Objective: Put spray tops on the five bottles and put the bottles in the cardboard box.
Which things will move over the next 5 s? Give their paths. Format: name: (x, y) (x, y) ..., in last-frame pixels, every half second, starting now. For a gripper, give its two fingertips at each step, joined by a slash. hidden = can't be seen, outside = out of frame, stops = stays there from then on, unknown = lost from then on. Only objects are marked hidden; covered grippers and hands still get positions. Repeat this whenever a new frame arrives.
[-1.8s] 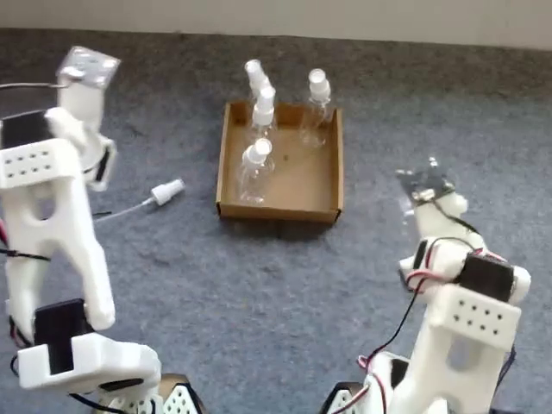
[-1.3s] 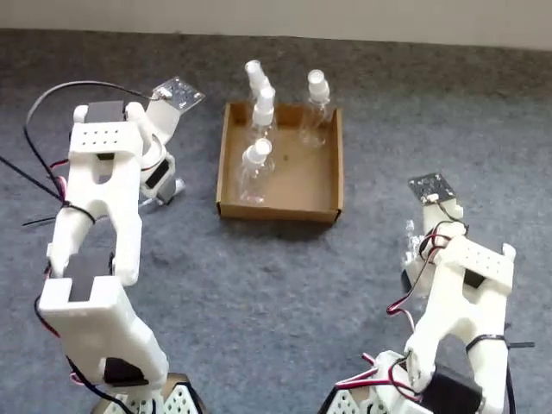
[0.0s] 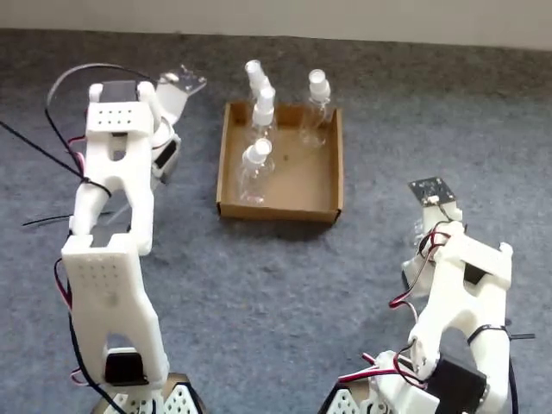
clear plastic bottle: (424, 260) (424, 260) (423, 260) (423, 259) (424, 245) (404, 197) (308, 210) (299, 227) (298, 235) (307, 229) (310, 222)
white spray top with tube: (143, 193) hidden hidden hidden hidden hidden (161, 185) (247, 145) (312, 130) (324, 158) (316, 176)
left gripper: (161, 186)/(150, 175) (143, 192)/(130, 182) (128, 198)/(115, 189) (128, 202)/(115, 193) (127, 202)/(114, 193) (133, 196)/(119, 187) (181, 161)/(162, 152) (276, 123)/(246, 108) (347, 111)/(314, 92) (353, 143)/(329, 127) (327, 179)/(307, 164)
right gripper: (406, 276)/(443, 270) (406, 268)/(444, 265) (404, 261)/(443, 260) (400, 257)/(441, 258) (403, 236)/(441, 238) (382, 184)/(420, 185) (282, 195)/(323, 185) (271, 218)/(313, 195) (271, 235)/(312, 203) (283, 237)/(324, 202) (288, 228)/(331, 194)

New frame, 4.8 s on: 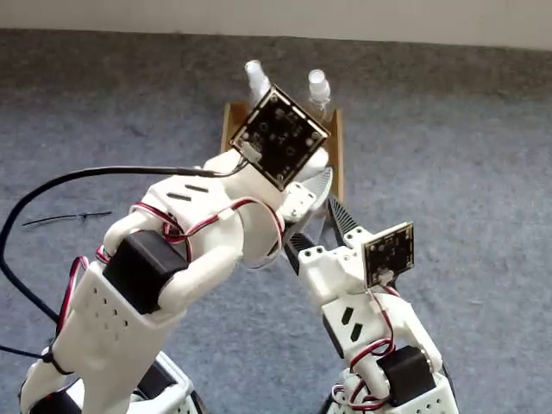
clear plastic bottle: (310, 224) (310, 220) (310, 220) (311, 222) (311, 225) (320, 217) (327, 187) (314, 157) (315, 156) (319, 160) (317, 167)
white spray top with tube: (313, 179) (319, 179) (319, 185) (319, 185) (319, 186) (329, 179) (335, 150) (317, 118) (319, 121) (323, 130) (320, 139)
left gripper: (331, 167)/(310, 156) (324, 177)/(306, 167) (329, 158)/(313, 152) (334, 163)/(317, 153) (336, 178)/(317, 167) (312, 189)/(292, 176) (246, 205)/(226, 195) (181, 212)/(165, 209) (181, 227)/(164, 224) stops
right gripper: (287, 231)/(329, 196) (287, 222)/(332, 192) (286, 217)/(333, 191) (286, 220)/(334, 194) (288, 226)/(335, 199) (298, 209)/(346, 191) (305, 171)/(354, 163) (292, 144)/(338, 134) (294, 141)/(338, 133) (299, 146)/(340, 141) (298, 155)/(338, 152)

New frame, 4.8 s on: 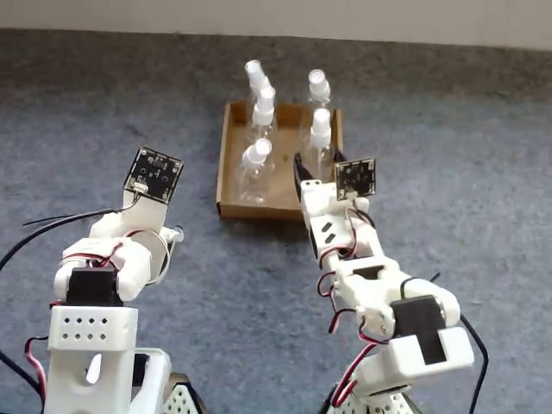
white spray top with tube: (320, 139) (320, 140) (326, 140) (332, 139) (335, 138) (334, 138) (317, 141) stops
left gripper: (181, 228)/(165, 224) (181, 228)/(165, 224) (180, 227)/(164, 224) (179, 226)/(163, 223) (179, 225)/(163, 222) (179, 224)/(163, 222) (179, 224)/(163, 222) (176, 225)/(159, 223) (158, 232)/(142, 229) (161, 267)/(147, 263) (164, 285)/(151, 280)
right gripper: (298, 154)/(338, 152) (298, 156)/(338, 153) (302, 155)/(343, 150) (306, 153)/(347, 149) (307, 151)/(349, 149) (309, 149)/(351, 148) (312, 148)/(351, 146) (317, 164)/(354, 161) (325, 215)/(355, 208) (328, 252)/(354, 248) (337, 275)/(356, 273)

